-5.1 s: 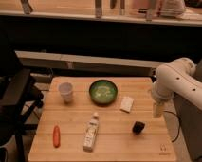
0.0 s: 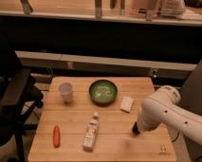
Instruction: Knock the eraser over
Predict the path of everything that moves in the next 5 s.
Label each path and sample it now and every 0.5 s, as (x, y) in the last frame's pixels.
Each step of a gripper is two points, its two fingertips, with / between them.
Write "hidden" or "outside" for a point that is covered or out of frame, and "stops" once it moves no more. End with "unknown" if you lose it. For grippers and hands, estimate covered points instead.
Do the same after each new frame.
robot's right gripper: (140, 130)/(140, 128) (137, 131)/(137, 129) (137, 130)/(136, 128) (137, 129)/(137, 127) (139, 129)/(139, 127) (139, 131)/(138, 129) (140, 132)/(139, 130) (140, 132)/(140, 131) stops

